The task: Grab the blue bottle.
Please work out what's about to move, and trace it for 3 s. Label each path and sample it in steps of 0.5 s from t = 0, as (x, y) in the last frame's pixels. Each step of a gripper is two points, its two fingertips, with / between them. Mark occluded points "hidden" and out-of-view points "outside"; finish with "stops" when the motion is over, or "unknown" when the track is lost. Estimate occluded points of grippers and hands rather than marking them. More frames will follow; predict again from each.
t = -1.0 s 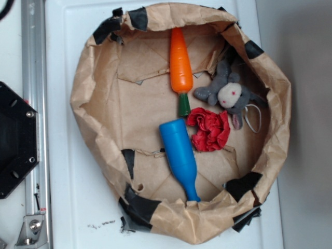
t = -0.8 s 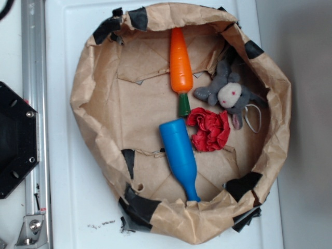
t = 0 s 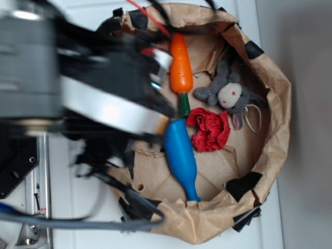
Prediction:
blue plastic bottle: (179, 158) (179, 158) (179, 158) hidden hidden (158, 110) (125, 70)
red crumpled paper: (210, 130) hidden (213, 120) (213, 114) (212, 113) hidden (215, 118)
gray plush donkey: (228, 94) (228, 94) (223, 90) (227, 87) (229, 86) (232, 85) (232, 85)
robot's right gripper: (153, 60)/(131, 119) (211, 104)/(181, 146) (204, 161)/(167, 192) (199, 159)/(165, 190) (197, 159)/(170, 186) (175, 91)/(160, 137) (124, 38)/(142, 99)

